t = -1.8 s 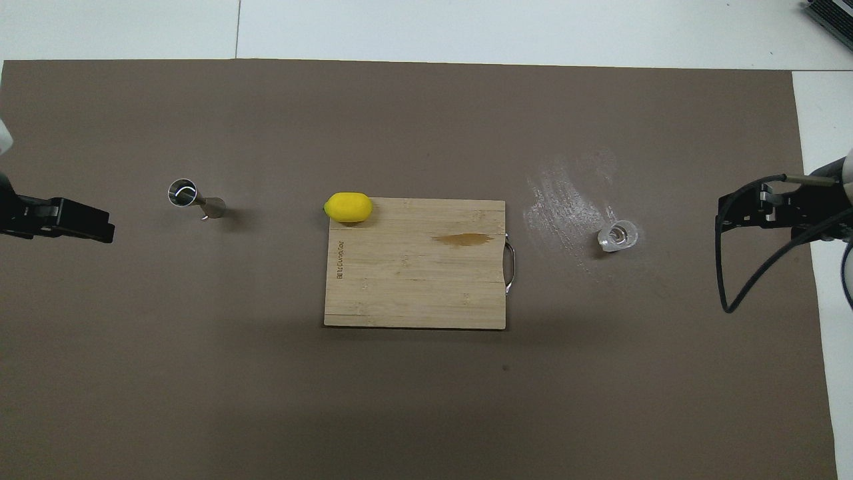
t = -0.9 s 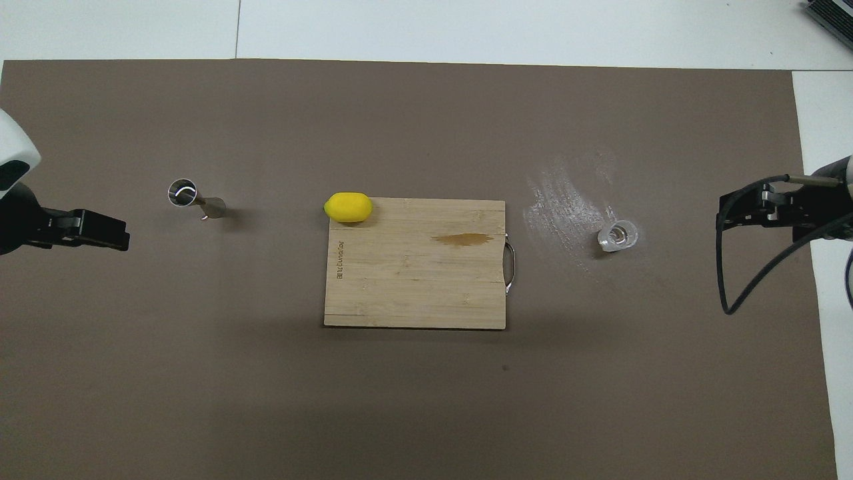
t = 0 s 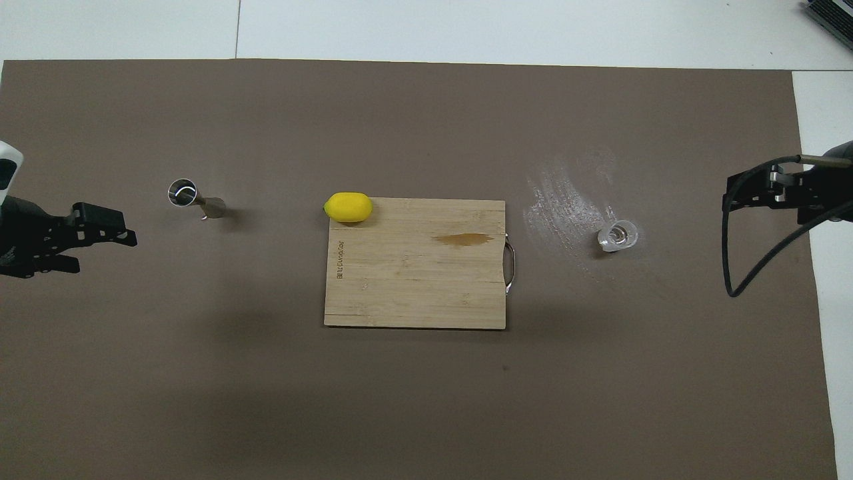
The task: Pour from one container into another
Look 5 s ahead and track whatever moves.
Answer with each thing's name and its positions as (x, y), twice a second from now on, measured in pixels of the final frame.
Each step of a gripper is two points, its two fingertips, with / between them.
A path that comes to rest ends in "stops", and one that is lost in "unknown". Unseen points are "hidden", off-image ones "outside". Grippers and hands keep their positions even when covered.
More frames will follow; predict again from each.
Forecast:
robot's left gripper: (129, 238)/(76, 264) (117, 235)/(94, 277) (120, 237)/(116, 284) (110, 225)/(117, 275) (103, 225)/(122, 275) (95, 227)/(124, 275) (114, 230)/(152, 268) (140, 206)/(182, 238) (145, 199)/(189, 225) (148, 188)/(193, 211) (159, 178)/(204, 199)
robot's right gripper: (804, 216)/(732, 204) (798, 227)/(726, 216) (798, 228)/(725, 216) (798, 228)/(725, 216) (798, 228)/(725, 216) (797, 228)/(724, 217) (796, 230)/(724, 219) (798, 233)/(726, 221) stops

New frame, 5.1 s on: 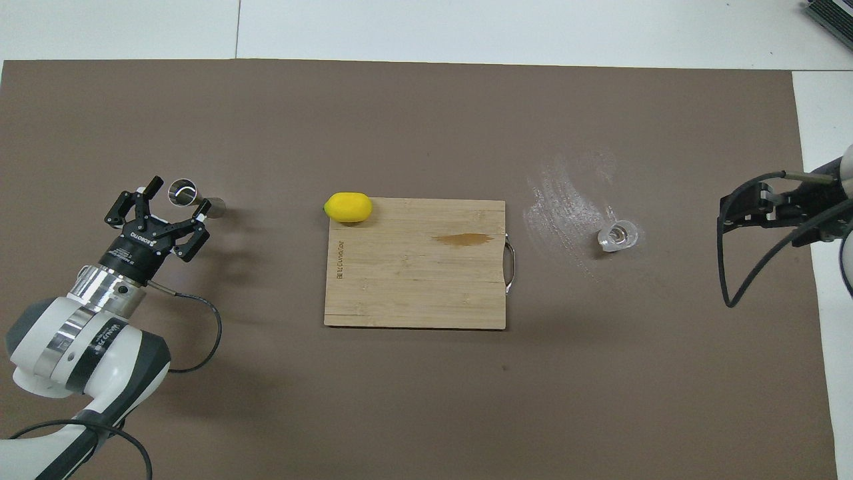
steel jigger: (195, 199) (195, 199) (195, 197) (237, 189) (289, 183) (356, 191) (417, 220) (458, 237) (466, 240) stops
robot's left gripper: (159, 178)/(204, 198) (164, 177)/(200, 194) (171, 178)/(196, 189) (213, 173)/(237, 187) (265, 152)/(289, 170) (355, 170)/(377, 193) (438, 214)/(457, 238) (456, 214)/(474, 238) (464, 219)/(480, 243) stops
robot's right gripper: (798, 238)/(726, 226) (798, 241)/(727, 229) (799, 242)/(727, 230) (803, 242)/(731, 229) (805, 243)/(733, 229) (806, 243)/(734, 230) (802, 242)/(738, 221) (771, 258)/(722, 205) (757, 256)/(733, 189) (710, 230)/(698, 172) (662, 232)/(655, 184)

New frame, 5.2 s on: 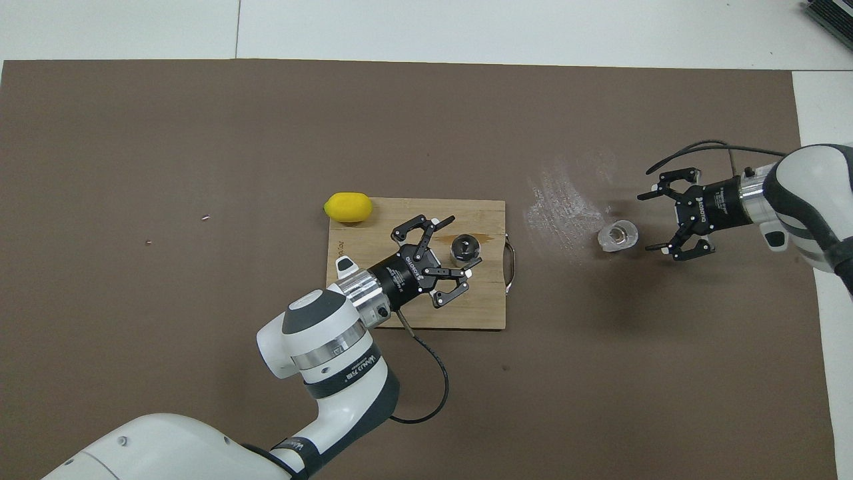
small clear glass: (617, 236) (617, 236) (617, 236) (617, 236) (613, 236) (608, 233) (580, 218) (538, 216) (507, 218) (495, 227) (494, 232)
robot's left gripper: (455, 217)/(478, 253) (449, 215)/(478, 258) (456, 219)/(484, 264) (442, 199)/(475, 245) (334, 135)/(379, 176) (228, 73)/(268, 128) (162, 70)/(165, 128) (145, 128)/(101, 163) (108, 198)/(38, 203) (84, 232)/(3, 235) (73, 234)/outside
robot's right gripper: (650, 246)/(642, 199) (628, 262)/(622, 218) (618, 269)/(614, 225) (615, 269)/(611, 227) (611, 256)/(609, 232) (606, 247)/(604, 222) (574, 235)/(573, 208) (535, 235)/(535, 207) (508, 235)/(507, 206) (504, 241)/(500, 213) (508, 242)/(501, 214)

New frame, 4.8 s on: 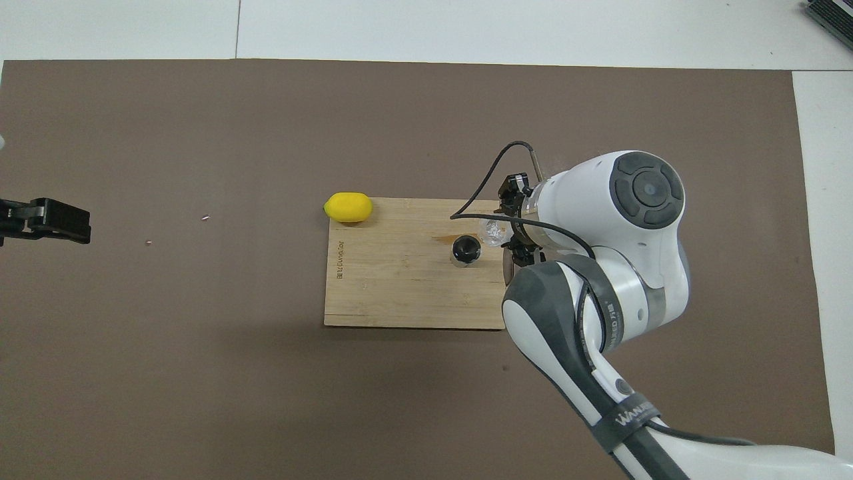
small clear glass: (494, 232) (493, 232) (489, 236) (484, 239) (482, 240) (482, 240) (486, 233) (508, 224) (550, 217) (596, 225) (619, 236)
robot's left gripper: (80, 234)/outside (78, 233)/outside (76, 236)/outside (96, 226)/(20, 229) (89, 235)/(13, 238) (97, 230)/(22, 234) stops
robot's right gripper: (508, 241)/(501, 213) (510, 240)/(500, 213) (506, 240)/(493, 214) (505, 240)/(490, 214) (504, 239)/(490, 214) (504, 239)/(490, 214) (503, 241)/(492, 214) (504, 241)/(499, 213) (548, 237)/(547, 210) (593, 240)/(592, 215) (615, 249)/(613, 225)

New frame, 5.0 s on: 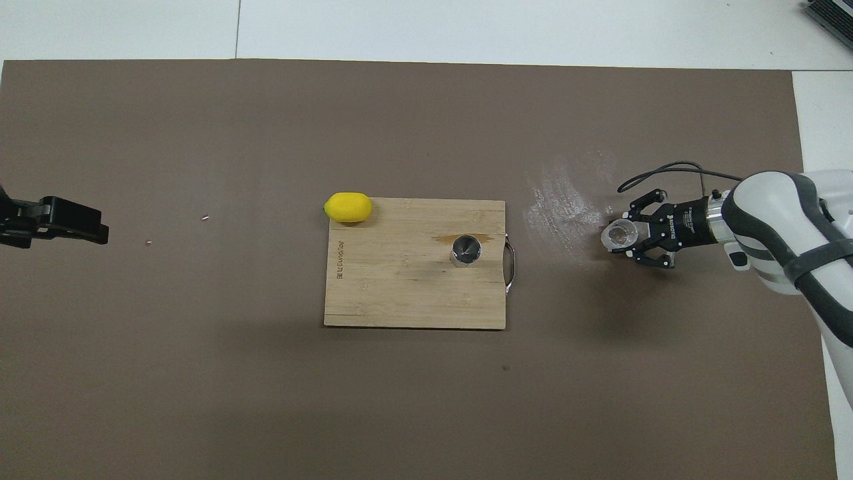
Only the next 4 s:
robot's right gripper: (616, 249)/(613, 225) (620, 255)/(616, 222) (655, 265)/(646, 220) (681, 248)/(652, 207) (679, 235)/(630, 217) (727, 225)/(668, 219) (840, 218)/(763, 208) (831, 240)/(757, 229) (815, 236)/(743, 226)

